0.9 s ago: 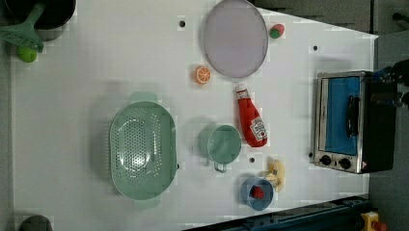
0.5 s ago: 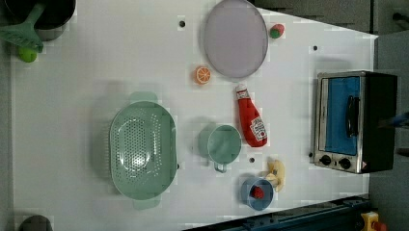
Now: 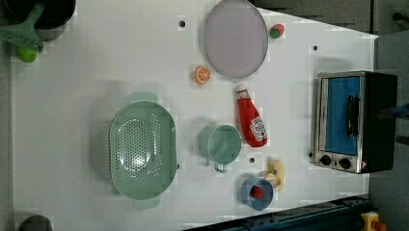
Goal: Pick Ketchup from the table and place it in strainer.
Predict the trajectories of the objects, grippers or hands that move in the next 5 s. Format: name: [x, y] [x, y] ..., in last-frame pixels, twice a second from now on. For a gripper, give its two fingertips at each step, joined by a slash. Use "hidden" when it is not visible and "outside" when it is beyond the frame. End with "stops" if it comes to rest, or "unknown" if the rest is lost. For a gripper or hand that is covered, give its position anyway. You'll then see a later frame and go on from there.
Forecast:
red ketchup bottle: [251, 119] [251, 119] [251, 119] [252, 118] [253, 116] [253, 115] [261, 110] [298, 107] [243, 125] [191, 142] [162, 150]
robot gripper: [380, 114]/[396, 139] [325, 122]/[332, 133] [287, 126]/[289, 128] [271, 126]/[274, 128] [251, 131]/[256, 131] [242, 132]/[247, 132] [250, 129]/[254, 130] [284, 130]/[287, 133] [226, 151]/[231, 154] [171, 169]/[176, 171] [152, 167]/[157, 169]

